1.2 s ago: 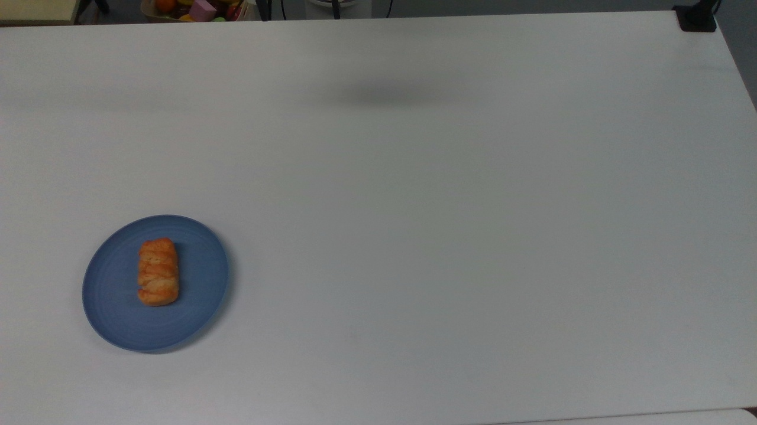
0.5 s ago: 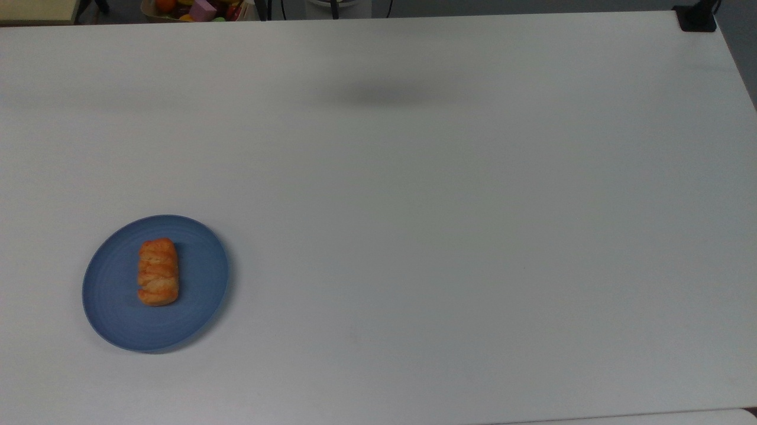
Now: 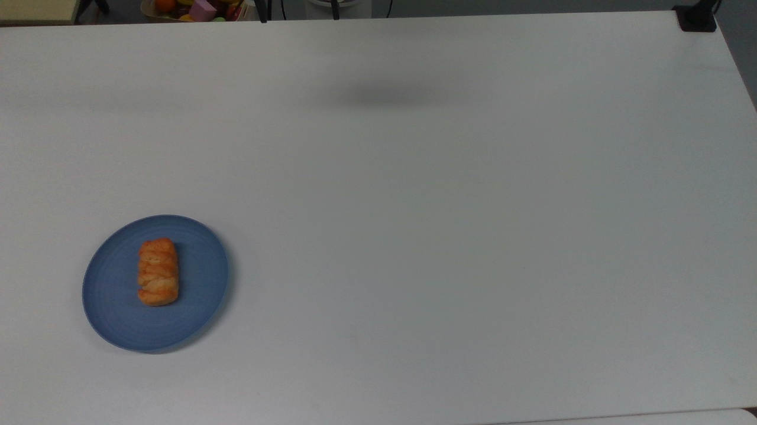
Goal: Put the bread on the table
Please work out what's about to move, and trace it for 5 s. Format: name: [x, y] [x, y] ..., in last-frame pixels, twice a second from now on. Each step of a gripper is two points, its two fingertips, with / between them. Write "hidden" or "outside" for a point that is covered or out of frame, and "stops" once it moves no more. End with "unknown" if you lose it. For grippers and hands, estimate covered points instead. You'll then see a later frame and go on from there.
golden-brown bread pastry: [159, 272] [159, 272] [159, 272] [159, 272] [159, 272] [159, 272] [158, 272] [155, 273] [150, 255] [242, 239] [324, 233]
gripper: [267, 20]/[333, 17] [250, 65]/[316, 60] [183, 119]/[252, 117] [117, 194]/[184, 199] [115, 240]/[179, 246] [121, 262]/[180, 267] [132, 273]/[187, 277] [147, 279]/[171, 281] [135, 264]/[163, 266] [232, 231]/[261, 231] [313, 235]/[339, 235]

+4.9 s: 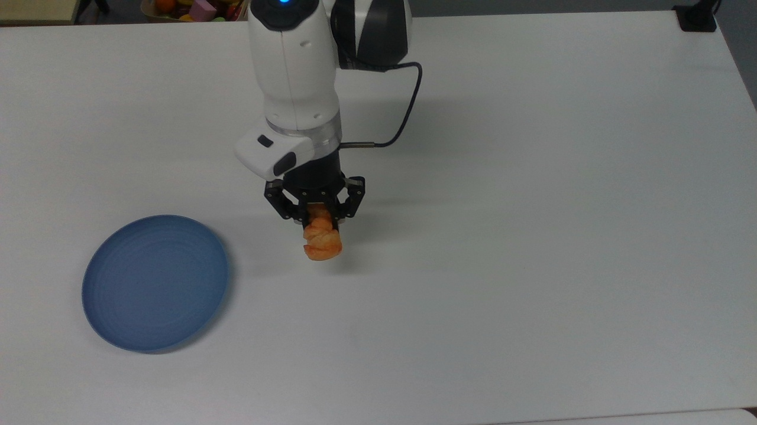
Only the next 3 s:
golden-brown bread pastry: [321, 228] [336, 249] [339, 264] stops
gripper: [308, 233]/[334, 233] [325, 254]/[350, 254] [327, 273]/[353, 273] [314, 269]/[367, 267] [298, 201]/[358, 201] [270, 19]/[337, 22] outside

